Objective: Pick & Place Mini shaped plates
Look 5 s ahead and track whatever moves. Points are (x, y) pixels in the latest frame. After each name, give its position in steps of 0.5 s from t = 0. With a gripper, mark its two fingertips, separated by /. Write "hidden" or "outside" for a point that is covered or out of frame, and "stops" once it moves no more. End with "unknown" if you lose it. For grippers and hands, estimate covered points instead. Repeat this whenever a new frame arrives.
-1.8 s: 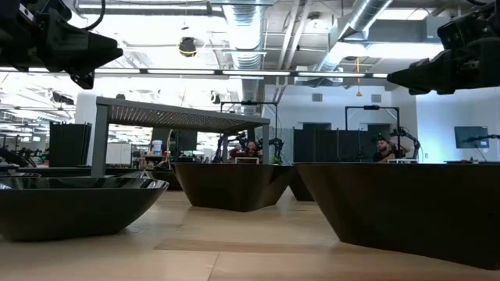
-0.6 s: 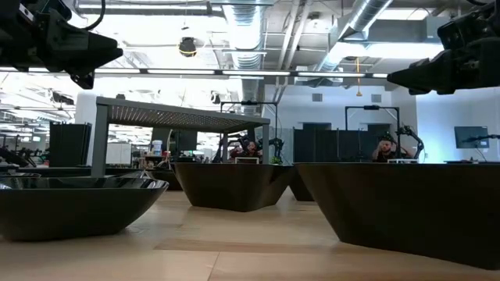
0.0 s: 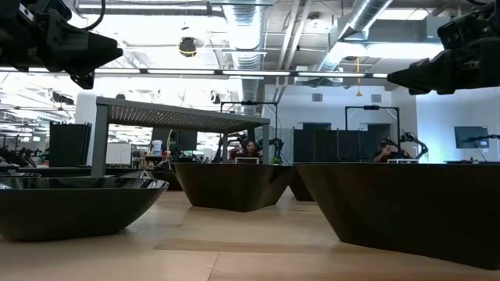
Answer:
small black square plate: (4, 187) (4, 187) (4, 187) (4, 187) (4, 187) (4, 187) (4, 187) (4, 187) (4, 187) (4, 187) (12, 180)
robot's left gripper: (121, 53)/(116, 46) (121, 53)/(116, 46) (121, 53)/(116, 46) (119, 52)/(114, 45) (120, 52)/(114, 45) (119, 40)/(113, 31) outside (113, 58)/(107, 44) (13, 163)/(2, 157) (3, 174)/outside outside
robot's right gripper: (391, 78)/(388, 79) (391, 78)/(388, 79) (391, 78)/(388, 79) (391, 78)/(388, 79) (391, 78)/(388, 78) (393, 36)/(389, 40) (400, 13)/(396, 18) (397, 24)/(393, 29) (397, 23)/(393, 28) (396, 25)/(392, 29) (395, 29)/(391, 33)

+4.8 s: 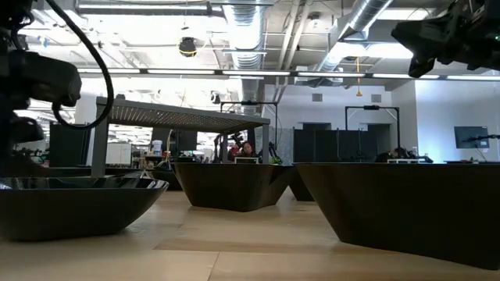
small black square plate: (6, 186) (22, 172) (135, 57) (143, 67) (135, 92) (133, 97) (131, 98) (131, 98) (131, 98) hidden hidden
robot's left gripper: outside outside (151, 38)/(151, 38) (126, 67)/(127, 67) (119, 93)/(119, 93) (112, 101)/(115, 100) (127, 79)/(130, 75) outside (180, 133)/(172, 128) (177, 150)/(171, 146) (163, 168)/(157, 168)
robot's right gripper: (395, 28)/(392, 32) (395, 30)/(391, 35) (395, 30)/(391, 34) (395, 30)/(391, 35) (395, 30)/(391, 35) (395, 30)/(391, 35) (395, 30)/(391, 35) (395, 30)/(391, 35) (390, 21)/(386, 27) (328, 56)/(325, 62) (301, 86)/(300, 90)

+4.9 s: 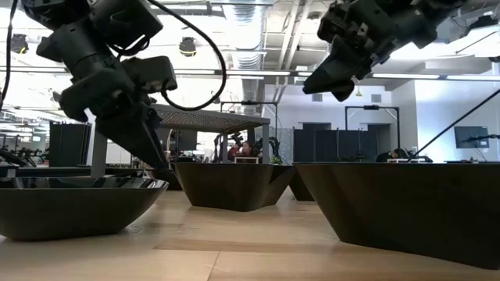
small black rounded plate: (173, 180) (173, 180) (184, 134) (177, 84) (150, 46) (138, 78) (134, 84) (130, 90) (127, 95) stops
robot's left gripper: (164, 166)/(159, 166) (171, 184)/(165, 187) (174, 175)/(174, 175) (196, 12)/(196, 11) (157, 35)/(157, 35) (151, 69)/(151, 68) (151, 81)/(151, 81) (141, 77)/(141, 77) (142, 95)/(145, 95) (153, 71)/(158, 69) (156, 88)/(157, 88)

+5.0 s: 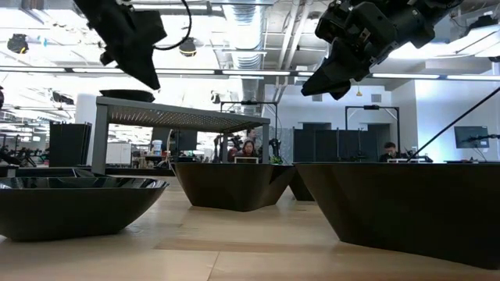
gray perforated metal shelf: (181, 140) (181, 140) (181, 140) (181, 140) (181, 140) (181, 140) (181, 140) (181, 140) (179, 141) (175, 141) (170, 141)
robot's left gripper: (156, 88)/(157, 88) (152, 100)/(152, 100) (149, 90)/(149, 90) (118, 88)/(118, 88) (109, 91)/(109, 91) (123, 105)/(123, 105) (137, 88)/(137, 88) (133, 98)/(133, 98) (134, 106)/(134, 106) (133, 96)/(133, 96) (134, 96)/(134, 96)
robot's right gripper: (303, 87)/(301, 91) (302, 86)/(300, 89) (302, 86)/(300, 89) (302, 86)/(300, 89) (302, 85)/(300, 89) (299, 72)/(297, 77) (299, 73)/(296, 77) (243, 78)/(244, 81) (179, 102)/(179, 102) (156, 109)/(156, 109) (155, 107)/(155, 107)

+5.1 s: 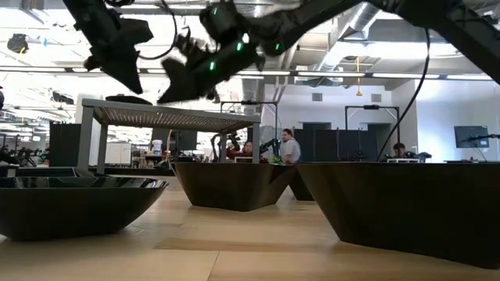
black hexagonal dish: (234, 186) (234, 186) (234, 186) (234, 186) (230, 181) (227, 175) (223, 170) (223, 14) (189, 66) (183, 92) (182, 98)
robot's left gripper: (139, 93)/(139, 93) (163, 27)/(163, 27) (198, 7)/outside (201, 93)/(184, 83) (192, 160)/(176, 157) (179, 173)/(162, 172) (185, 175)/(183, 175) outside (185, 61)/(185, 61) (177, 89)/(177, 89) (175, 100)/(175, 100)
robot's right gripper: (158, 99)/(158, 99) outside (330, 25)/(330, 25) (341, 26)/(341, 26) (338, 24)/(338, 24) (338, 23)/(338, 23) (337, 21)/(337, 21) (337, 21)/(337, 21) (337, 21)/(337, 21) (337, 21)/(337, 21) (334, 30)/(334, 30)

